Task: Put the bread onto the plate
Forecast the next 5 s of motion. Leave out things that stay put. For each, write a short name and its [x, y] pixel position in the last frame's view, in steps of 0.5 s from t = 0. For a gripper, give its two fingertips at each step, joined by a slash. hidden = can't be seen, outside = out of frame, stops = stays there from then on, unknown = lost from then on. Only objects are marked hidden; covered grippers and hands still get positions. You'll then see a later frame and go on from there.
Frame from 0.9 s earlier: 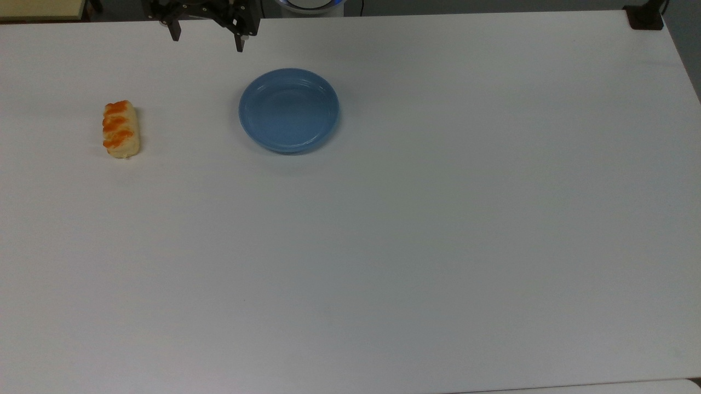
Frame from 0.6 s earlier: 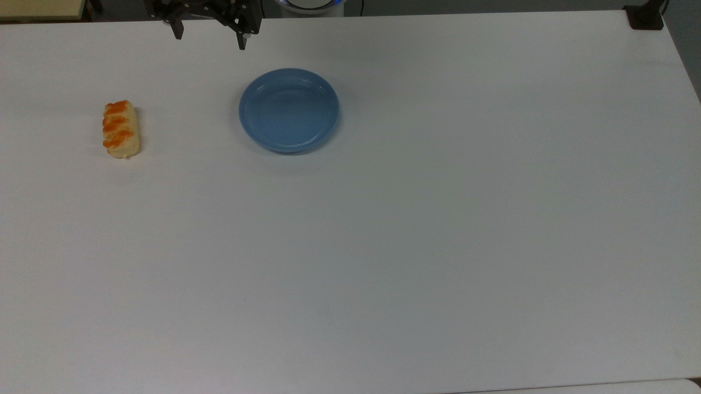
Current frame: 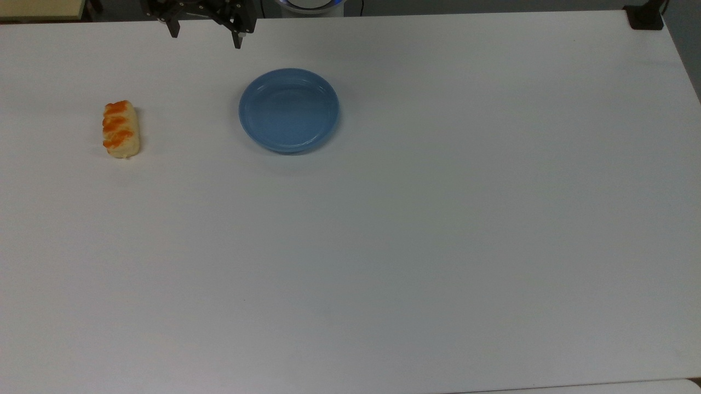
toasted bread loaf: [121, 129] [121, 129] [121, 129] [121, 129] [121, 129] [121, 129] [123, 132] [153, 133] [261, 118] [272, 112] [272, 112]
gripper: [180, 35]/[236, 45] [185, 38]/[241, 47] [173, 39]/[230, 44] [120, 70]/[176, 77] [89, 111]/[140, 118] [83, 127]/[131, 133] [108, 138]/[127, 140] [139, 140]/[151, 141] [250, 121]/[267, 119] [275, 114]/[298, 110] [253, 96]/[302, 93]

